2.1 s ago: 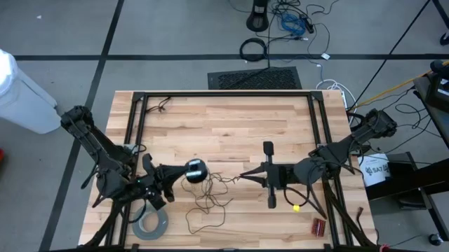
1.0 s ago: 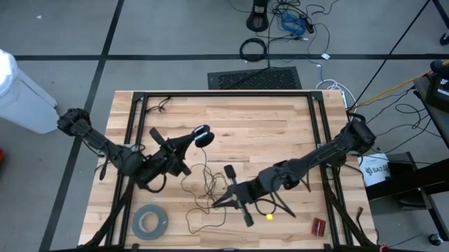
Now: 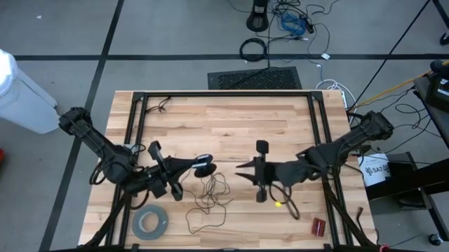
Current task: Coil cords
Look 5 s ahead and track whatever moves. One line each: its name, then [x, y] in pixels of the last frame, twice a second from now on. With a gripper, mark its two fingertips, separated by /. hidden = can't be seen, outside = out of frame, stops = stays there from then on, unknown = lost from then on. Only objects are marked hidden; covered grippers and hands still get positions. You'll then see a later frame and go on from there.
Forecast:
black spool: [204, 166] [205, 183] [204, 201] [197, 220] [199, 213] [201, 205] [200, 201] [199, 199] [199, 194] [198, 187] [198, 189]
robot's left gripper: [196, 162]/[196, 162] [200, 179]/[200, 179] [197, 202]/[197, 202] [195, 210]/[195, 210] [198, 199]/[198, 199] [197, 195]/[197, 195] [198, 190]/[198, 190] [196, 190]/[196, 190] [193, 188]/[193, 188] [193, 182]/[193, 182] [192, 183]/[192, 183]
robot's right gripper: [236, 173]/[236, 168] [233, 178]/[233, 173] [230, 192]/[229, 187] [227, 207]/[225, 199] [214, 206]/[211, 197] [205, 202]/[204, 193] [206, 195]/[206, 195] [215, 190]/[215, 190] [224, 192]/[224, 192] [239, 196]/[238, 193] [234, 196]/[233, 192]

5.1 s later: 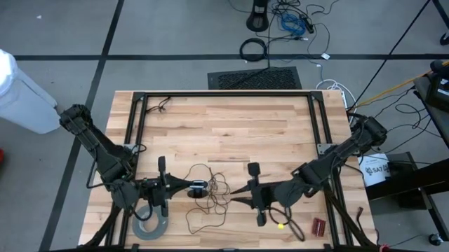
black spool: [198, 189] [199, 197] [203, 201] [203, 202] [202, 201] [202, 207] [203, 215] [209, 209] [214, 204] [217, 200] [217, 199]
robot's left gripper: [192, 184]/[192, 184] [194, 191]/[194, 191] [197, 196]/[197, 196] [197, 198]/[197, 198] [197, 196]/[197, 196] [197, 200]/[197, 200] [200, 207]/[200, 207] [202, 205]/[202, 205] [211, 194]/[211, 194] stops
robot's right gripper: [231, 198]/[231, 194] [228, 206]/[228, 202] [231, 214]/[231, 210] [230, 211]/[229, 207] [229, 211]/[228, 207] [227, 209]/[227, 205] [224, 209]/[224, 203] [221, 208]/[221, 201] [221, 203]/[220, 197] [220, 197]/[219, 191] [219, 193]/[219, 193]

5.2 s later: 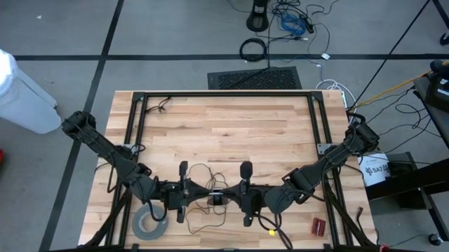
black spool: [217, 198] [217, 193] [217, 189] [218, 185] [222, 185] [225, 189] [226, 192] [226, 195] stops
robot's left gripper: [211, 193]/[211, 195] [203, 188]/[204, 196] [200, 189]/[201, 197] [199, 187]/[201, 195] [216, 207]/[216, 218] [215, 203]/[215, 220] [218, 201]/[218, 217] [223, 187]/[226, 202] [225, 191]/[227, 203] [227, 189]/[229, 199] [226, 192]/[227, 192]
robot's right gripper: [220, 191]/[220, 191] [221, 186]/[221, 186] [221, 185]/[221, 185] [224, 177]/[224, 177] [228, 181]/[228, 181] [231, 182]/[231, 182] [232, 186]/[232, 186] [233, 188]/[233, 188] stops

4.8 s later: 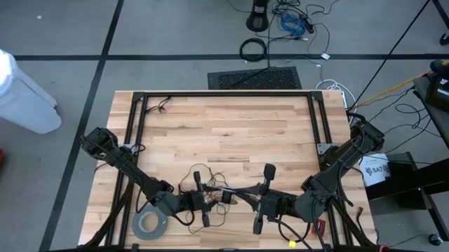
black spool: [227, 197] [227, 197] [227, 198] [227, 203] [225, 205] [219, 192] [213, 178] [212, 171] [212, 159] [214, 174] [215, 189]
robot's left gripper: [226, 189]/[227, 195] [218, 190]/[218, 190] [193, 185]/[193, 185] [186, 182]/[186, 182] [183, 185]/[183, 185] [182, 186]/[182, 186] [196, 192]/[196, 192] [212, 190]/[212, 190] [223, 174]/[223, 175] [222, 179]/[222, 179] [217, 190]/[217, 190]
robot's right gripper: [232, 190]/[232, 190] [233, 190]/[233, 190] [233, 190]/[233, 190] [231, 197]/[231, 197] [232, 200]/[232, 200] [224, 187]/[224, 187] [218, 173]/[218, 173] [219, 169]/[219, 169] [217, 154]/[217, 154] [219, 160]/[219, 160] [219, 182]/[219, 182]

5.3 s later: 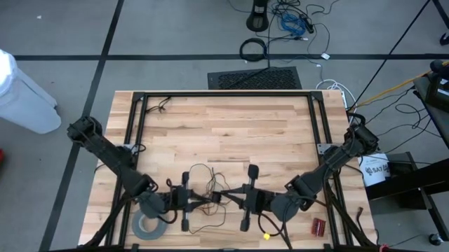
black spool: [216, 197] [219, 205] [220, 203] [222, 203] [219, 202] [220, 204] [220, 204] [220, 205] [221, 206] [222, 207] [223, 209]
robot's left gripper: [212, 201]/[212, 201] [206, 202]/[206, 210] [219, 198]/[220, 205] [217, 204]/[217, 211] [214, 202]/[215, 209] [217, 204]/[218, 211] [218, 204]/[219, 212] [219, 204]/[219, 208] [217, 208]/[217, 208] [205, 202]/[205, 203] [195, 203]/[195, 204]
robot's right gripper: [221, 192]/[221, 192] [224, 199]/[224, 199] [226, 198]/[226, 198] [227, 196]/[227, 196] [224, 195]/[224, 195] [225, 198]/[225, 198] [225, 197]/[225, 197] [225, 198]/[225, 198] [225, 199]/[225, 199] [226, 200]/[226, 200] [227, 203]/[227, 203]

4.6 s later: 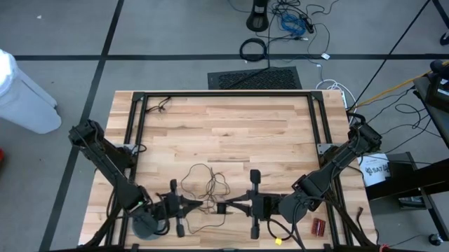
black spool: [222, 208] [224, 209] [220, 212] [216, 214] [215, 225] [215, 227] [213, 218] [212, 210] [211, 201] [213, 195] [212, 191]
robot's left gripper: [203, 202]/[203, 202] [192, 205]/[192, 205] [187, 217]/[187, 217] [184, 225]/[184, 225] [185, 227]/[185, 227] [189, 226]/[189, 226] [179, 242]/[179, 242] [182, 234]/[182, 235] [190, 227]/[190, 227] [206, 208]/[206, 208] [215, 206]/[215, 206]
robot's right gripper: [226, 202]/[226, 202] [227, 202]/[227, 202] [224, 204]/[224, 204] [220, 207]/[220, 207] [218, 217]/[218, 217] [218, 219]/[218, 219] [217, 215]/[217, 215] [215, 203]/[215, 203] [215, 198]/[215, 198] [216, 192]/[216, 192] [217, 183]/[217, 183]

